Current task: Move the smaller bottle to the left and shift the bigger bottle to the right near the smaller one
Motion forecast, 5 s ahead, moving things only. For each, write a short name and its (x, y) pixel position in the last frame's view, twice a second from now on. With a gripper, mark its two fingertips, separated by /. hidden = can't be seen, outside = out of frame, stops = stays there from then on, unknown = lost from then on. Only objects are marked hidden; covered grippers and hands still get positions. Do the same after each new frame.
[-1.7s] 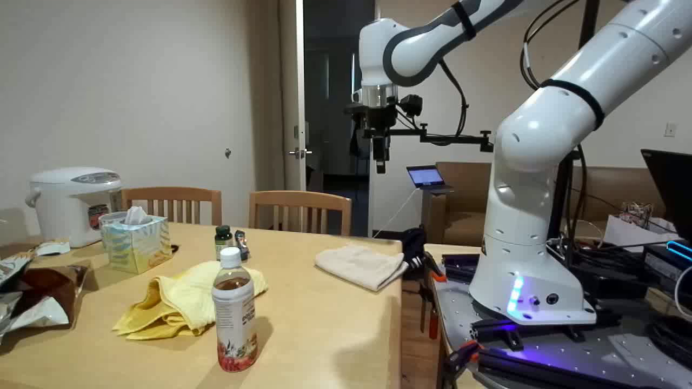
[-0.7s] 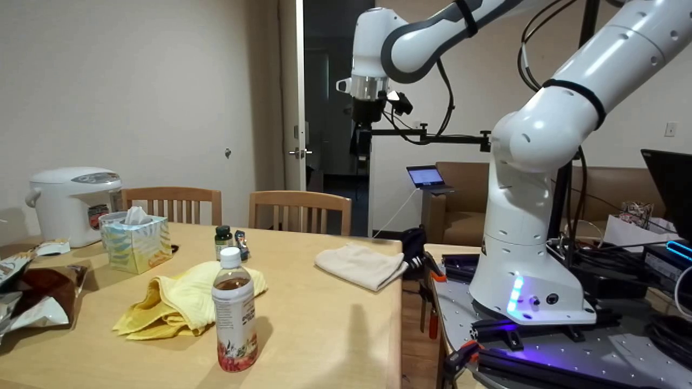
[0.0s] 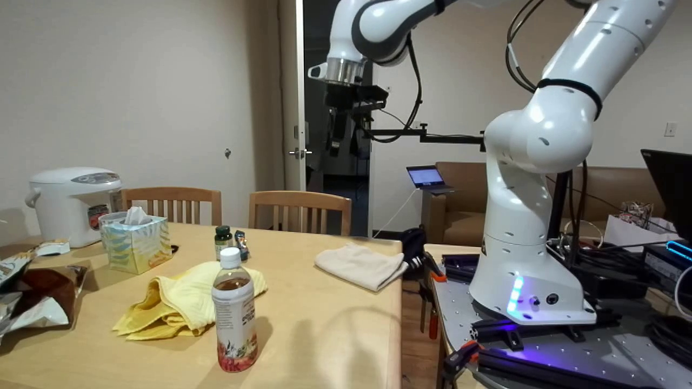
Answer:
gripper: (330, 151)/(333, 157) (308, 152)/(312, 156) (283, 182)/(287, 187) (274, 195)/(273, 201) (274, 190)/(268, 194) (269, 191)/(263, 196) (255, 195)/(248, 202) (241, 188)/(232, 194) (237, 188)/(229, 194) (235, 208)/(226, 215) (235, 216)/(221, 224)

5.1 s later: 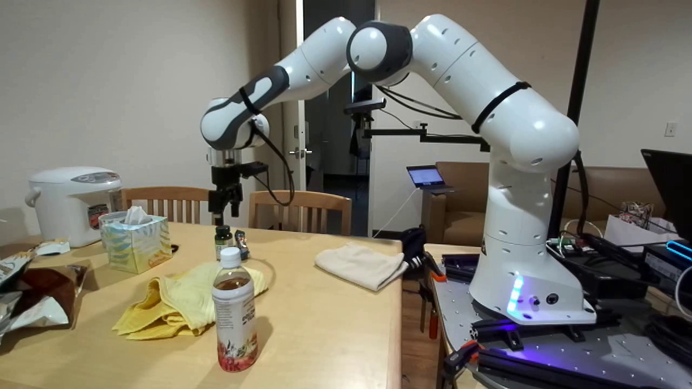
small green bottle: (224, 243) (224, 243) (223, 243) (223, 243) (222, 238) (220, 229) (233, 230) (250, 229) (267, 223) (274, 240) (281, 254)
gripper: (235, 217)/(221, 225) (234, 222)/(217, 231) (230, 231)/(217, 239) (229, 232)/(221, 236) (229, 231)/(223, 236) (223, 214)/(221, 219) (228, 213)/(232, 216) (247, 217)/(256, 217) (262, 211)/(275, 211) (269, 228)/(282, 231) (277, 242)/(291, 244)

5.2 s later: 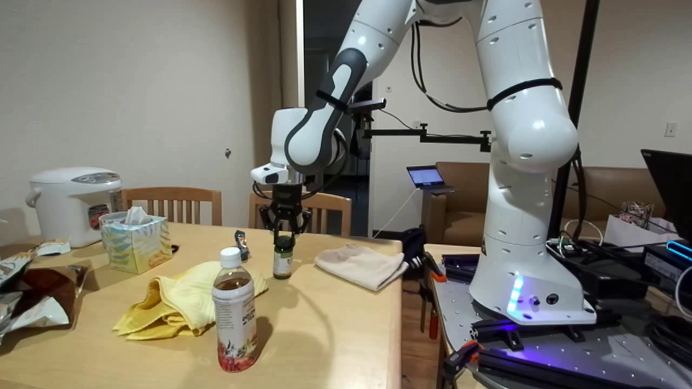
small green bottle: (282, 257) (289, 243) (300, 242) (312, 253) (320, 265) (325, 275) stops
gripper: (277, 243)/(292, 245) (283, 223)/(297, 226) (295, 229)/(309, 230) (305, 239)/(319, 239) (310, 252)/(325, 253) (317, 263)/(334, 264) (318, 265)/(335, 265) (310, 262)/(341, 263) (302, 252)/(337, 255) (287, 225)/(318, 234) (281, 210)/(300, 222)

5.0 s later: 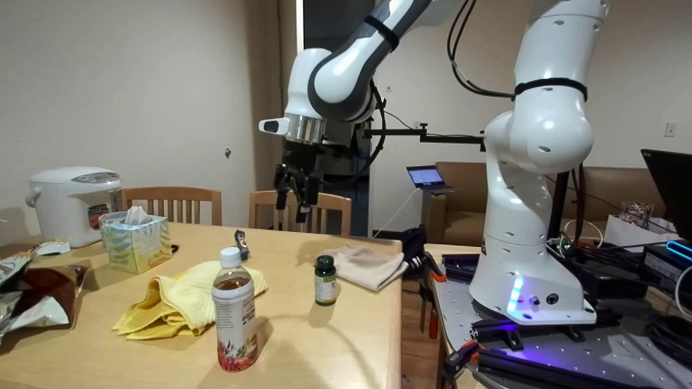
gripper: (281, 210)/(300, 222) (293, 206)/(297, 215) (294, 188)/(283, 193) (291, 186)/(277, 193) (291, 187)/(278, 194) (294, 192)/(292, 201) (278, 191)/(285, 201) (255, 202)/(252, 213) (247, 210)/(228, 224) (242, 213)/(218, 233) (239, 220)/(211, 242)

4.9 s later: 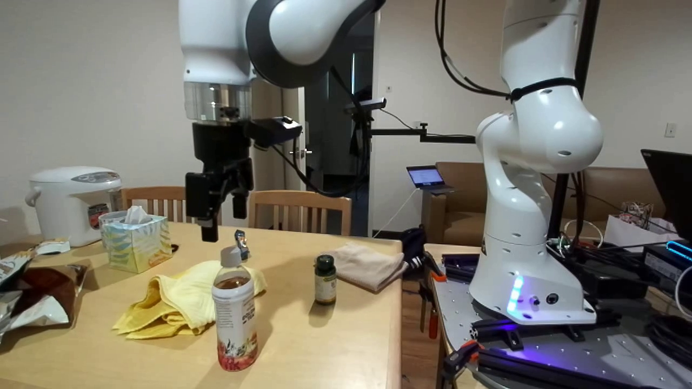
gripper: (239, 218)/(212, 240) (228, 249)/(188, 272) (223, 265)/(176, 288) (223, 256)/(175, 277) (228, 234)/(185, 253) (242, 232)/(206, 251) (246, 225)/(215, 245) (247, 227)/(220, 246) (242, 235)/(217, 255) (242, 241)/(216, 261) (242, 252)/(223, 268)

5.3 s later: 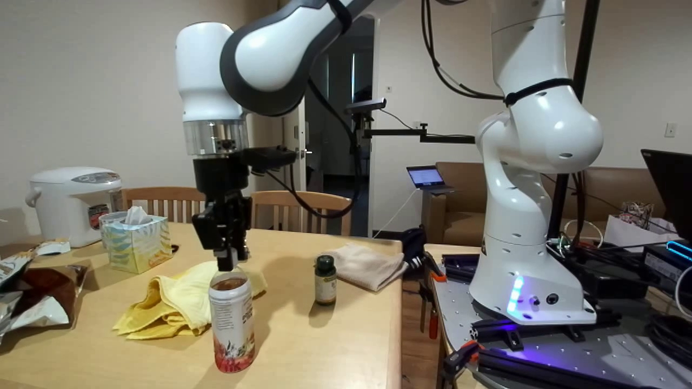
large tea bottle with white cap: (231, 313) (231, 313) (234, 306) (244, 293) (261, 289) (280, 279) (299, 275) (312, 274) (312, 276) (308, 278) (306, 280)
gripper: (239, 259)/(226, 270) (238, 261)/(227, 270) (240, 255)/(229, 262) (251, 245)/(241, 252) (272, 246)/(262, 252) (292, 237)/(282, 242) (307, 229)/(299, 235) (317, 229)/(311, 235) (319, 230)/(313, 237) (314, 237)/(308, 243) (313, 238)/(308, 244)

